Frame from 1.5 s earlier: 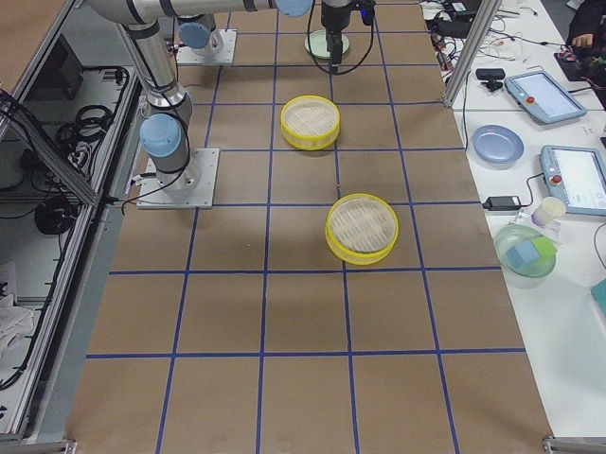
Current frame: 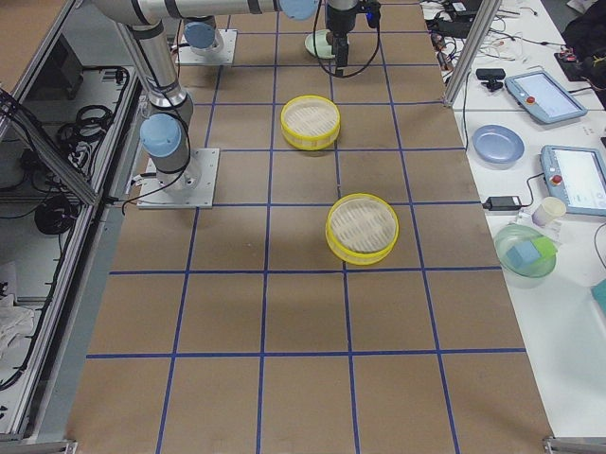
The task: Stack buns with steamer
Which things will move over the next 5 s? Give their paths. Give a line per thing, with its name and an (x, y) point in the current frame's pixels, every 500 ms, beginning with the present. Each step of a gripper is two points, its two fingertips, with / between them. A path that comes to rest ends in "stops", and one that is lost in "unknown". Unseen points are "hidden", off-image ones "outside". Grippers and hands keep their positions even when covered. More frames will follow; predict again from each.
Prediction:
yellow steamer basket: (362, 229) (362, 229) (362, 229) (362, 229) (362, 229) (362, 229) (361, 229) (361, 229) (359, 214) (356, 191) (344, 170)
white bun: hidden hidden hidden hidden hidden (336, 48) (339, 45) (343, 41) (336, 58) (323, 84) hidden
robot's left gripper: outside/(337, 8) (340, 19)/(343, 31) (340, 31)/(344, 43) (339, 38)/(342, 48) (338, 41)/(341, 50) (335, 47)/(337, 53) (335, 46)/(336, 48) (344, 35)/(345, 36) (339, 56)/(340, 56) (322, 83)/(323, 84) (305, 96)/(306, 97)
robot's right gripper: (335, 55)/(339, 75) (350, 71)/(356, 92) (353, 105)/(366, 127) (359, 152)/(376, 174) (358, 188)/(371, 212) (371, 211)/(384, 235) (375, 234)/(389, 256) (377, 249)/(383, 259) (381, 247)/(383, 250) (373, 216)/(375, 218) (350, 190)/(351, 192)

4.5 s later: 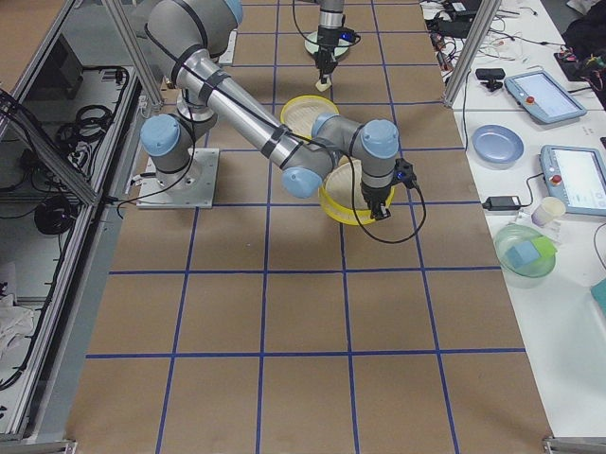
yellow steamer basket: (356, 191) (343, 169) (331, 148) (318, 126) (314, 113) (313, 111) (313, 111) (313, 111) (311, 110) stops
robot's left gripper: (322, 83)/(323, 84) (305, 96)/(306, 97) (303, 93)/(309, 99) (321, 65)/(329, 75) (341, 20)/(343, 33) (345, 11)/(344, 25) (344, 26)/(342, 39) (340, 31)/(338, 42) (332, 39)/(332, 45) (336, 33)/(336, 35) (344, 17)/(345, 18)
robot's right gripper: (373, 216)/(374, 218) (350, 190)/(351, 192) (335, 164)/(336, 166) (326, 148)/(327, 150) (320, 130)/(321, 132) (316, 128)/(316, 129) (318, 129)/(318, 131) (320, 129)/(321, 130) (318, 126)/(319, 128) (318, 127)/(319, 129) (326, 122)/(327, 123)

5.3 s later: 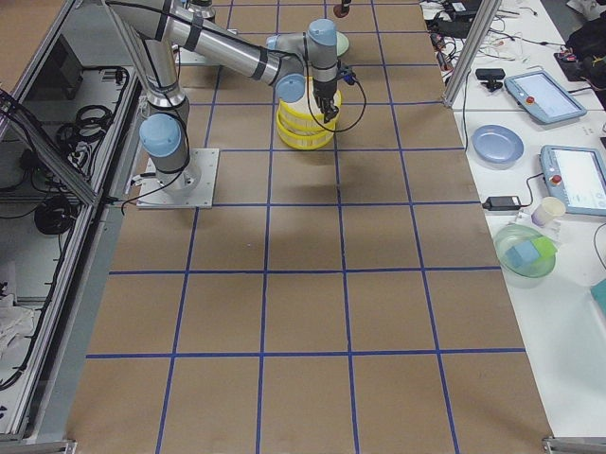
brown bun: (341, 10) (340, 13) hidden hidden hidden hidden hidden (298, 79) (302, 89) (305, 96) (305, 96)
robot's left gripper: (343, 13)/(344, 14) (342, 15)/(343, 16) (342, 17)/(342, 18) (341, 18)/(341, 19) (340, 22)/(340, 23) (325, 39)/(326, 40) (306, 65)/(307, 66) (301, 79)/(302, 81) (302, 76)/(308, 83) (322, 53)/(320, 61) (332, 15)/(332, 27)
robot's right gripper: (326, 121)/(327, 123) (324, 123)/(326, 125) (323, 126)/(324, 127) (319, 124)/(325, 132) (337, 97)/(344, 113) (345, 51)/(347, 69) (335, 43)/(333, 60) (330, 42)/(327, 59) stops

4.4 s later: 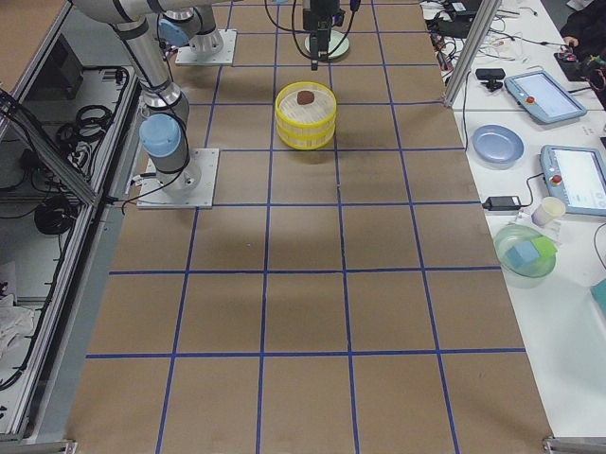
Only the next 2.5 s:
robot's left gripper: (314, 62)/(315, 71) (331, 24)/(330, 35) outside/(333, 4) outside outside outside

